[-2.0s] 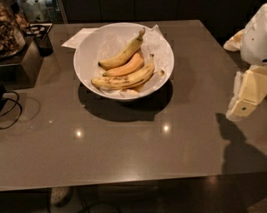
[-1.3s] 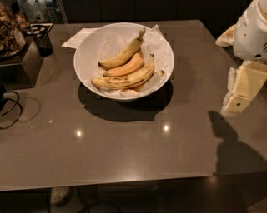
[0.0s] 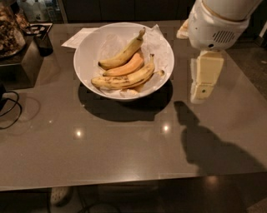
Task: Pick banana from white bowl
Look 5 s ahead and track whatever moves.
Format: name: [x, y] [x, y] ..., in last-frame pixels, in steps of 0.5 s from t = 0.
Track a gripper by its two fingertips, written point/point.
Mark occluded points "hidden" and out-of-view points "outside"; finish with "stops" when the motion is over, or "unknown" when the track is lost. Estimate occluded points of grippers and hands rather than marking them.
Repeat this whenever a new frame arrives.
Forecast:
robot gripper: [196, 101]/[179, 36] [182, 92]/[164, 31] [171, 85]/[152, 28] [161, 76]/[142, 30] [146, 65]/[137, 39] [140, 61]/[133, 45] [139, 67]/[131, 49] [140, 74]/[133, 56] [140, 79]/[133, 62] [141, 82]/[133, 65] [141, 83]/[134, 67]

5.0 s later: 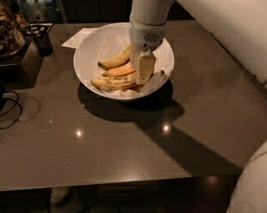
yellow banana with brown spots: [127, 79] [127, 79] [127, 79] [127, 79] [127, 79] [127, 79] [128, 79] [128, 77] [129, 74] [130, 70] [131, 66]
robot gripper: [141, 83]/[134, 67] [141, 85]/[134, 68] [141, 86]/[135, 70] [142, 87]/[136, 71] [142, 87]/[137, 72] [142, 88]/[137, 73] [142, 88]/[137, 74] [142, 85]/[137, 71] [142, 82]/[137, 68] [144, 78]/[139, 64] [146, 74]/[141, 59]

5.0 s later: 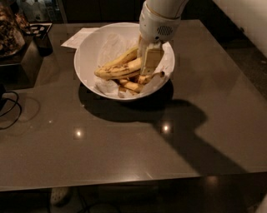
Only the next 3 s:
yellow banana with brown spots: [131, 66] [128, 63] [126, 60] [124, 60] [122, 61] [124, 65] [131, 77]
robot gripper: [146, 74]/[141, 59] [144, 72]/[140, 56] [143, 69]/[139, 53] [142, 71]/[138, 53] [142, 72]/[137, 53] [143, 76]/[139, 57] [149, 89]/[145, 68]

